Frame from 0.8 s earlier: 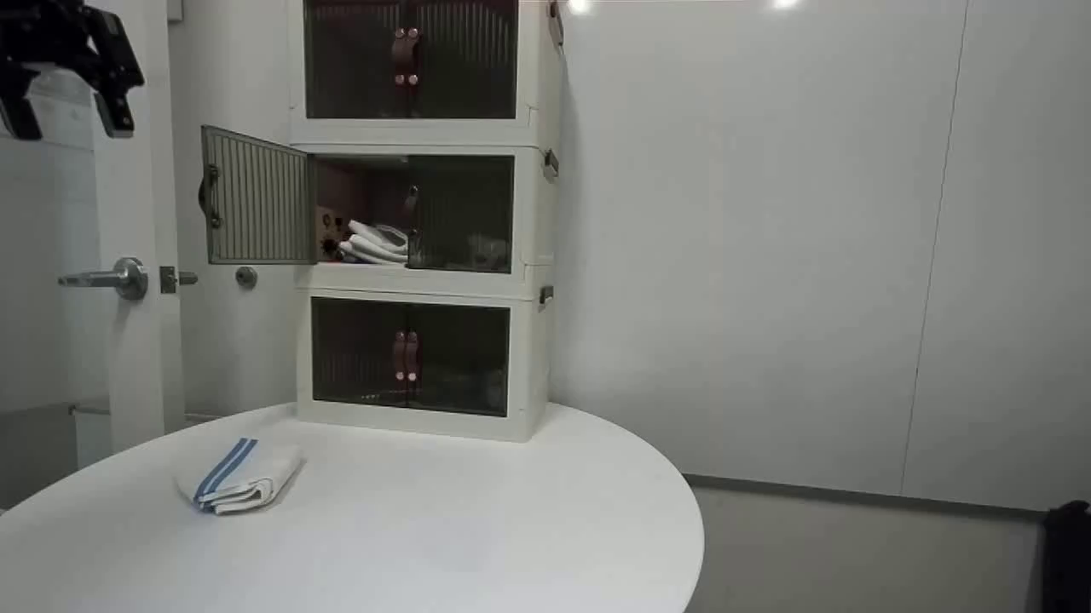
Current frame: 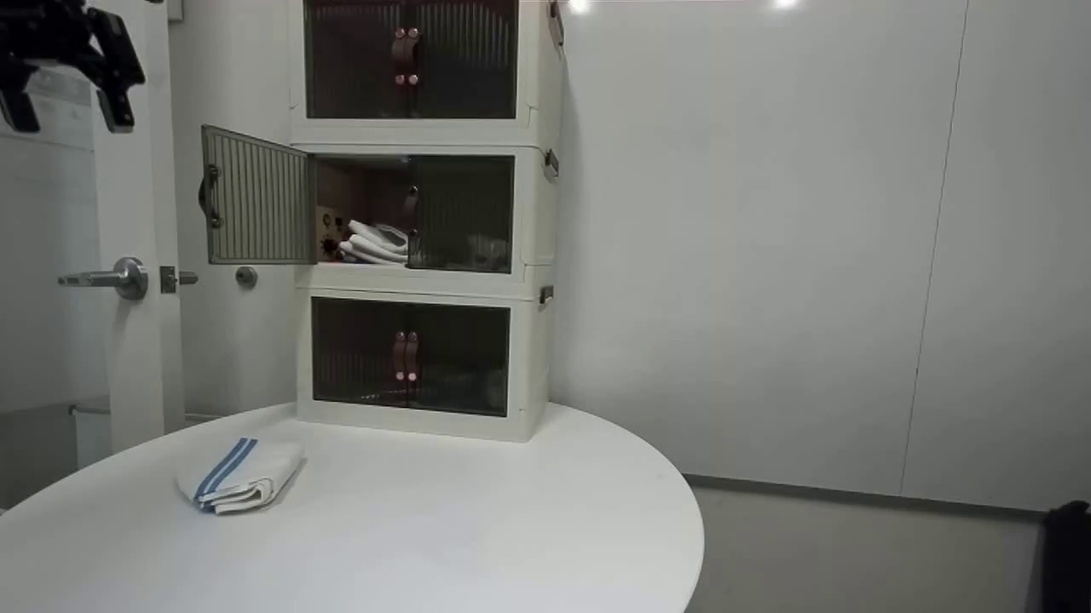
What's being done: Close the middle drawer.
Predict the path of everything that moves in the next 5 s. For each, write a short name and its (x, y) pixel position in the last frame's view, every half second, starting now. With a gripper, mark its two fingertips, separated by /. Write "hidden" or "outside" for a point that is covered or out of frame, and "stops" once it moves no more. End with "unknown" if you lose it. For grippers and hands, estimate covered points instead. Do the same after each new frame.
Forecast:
ribbed translucent cabinet door: (261, 201) (261, 201) (261, 201) (261, 201) (261, 201) (263, 201) (274, 201) (284, 201) (302, 202) stops
gripper: (122, 133)/(36, 133) (149, 130)/(67, 127) (180, 138)/(108, 131) (217, 141)/(155, 139) (243, 135)/(191, 142) (258, 136)/(212, 150) (277, 130)/(236, 149) (303, 126)/(266, 151) (329, 120)/(299, 150) (318, 139)/(285, 153) (306, 147)/(274, 148)

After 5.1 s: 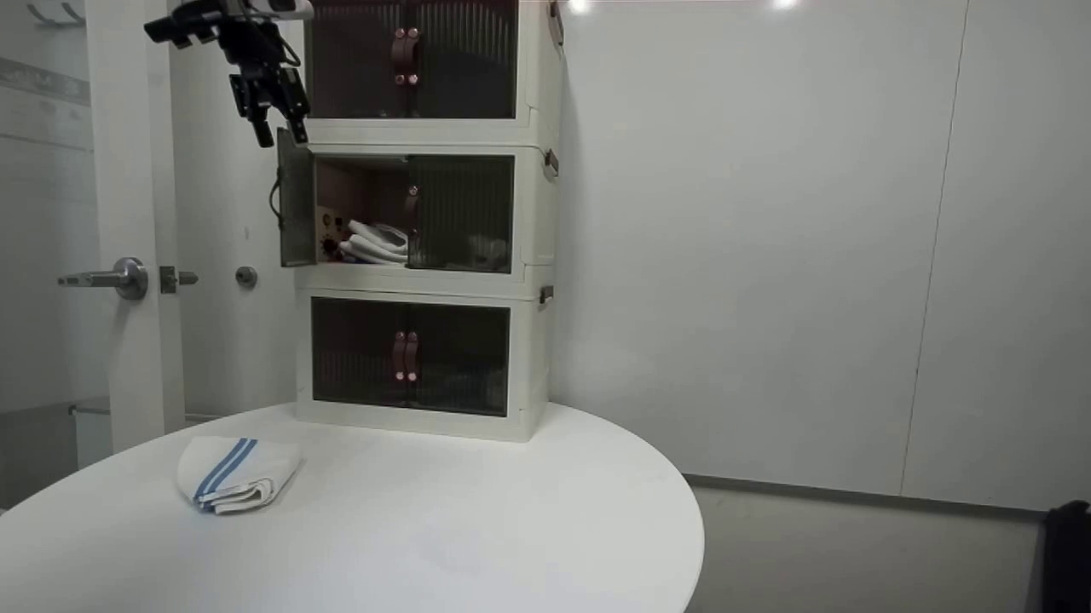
ribbed translucent cabinet door: (297, 203) (329, 205) (355, 209) (350, 208) (348, 208) (348, 208) (350, 208) stops
gripper: (304, 148)/(272, 148) (334, 131)/(307, 150) (325, 107)/(298, 134) (323, 125)/(284, 132) (348, 155)/(311, 159) (370, 172)/(333, 173) (379, 173)/(340, 177) (380, 169)/(339, 174) (392, 178)/(351, 184) stops

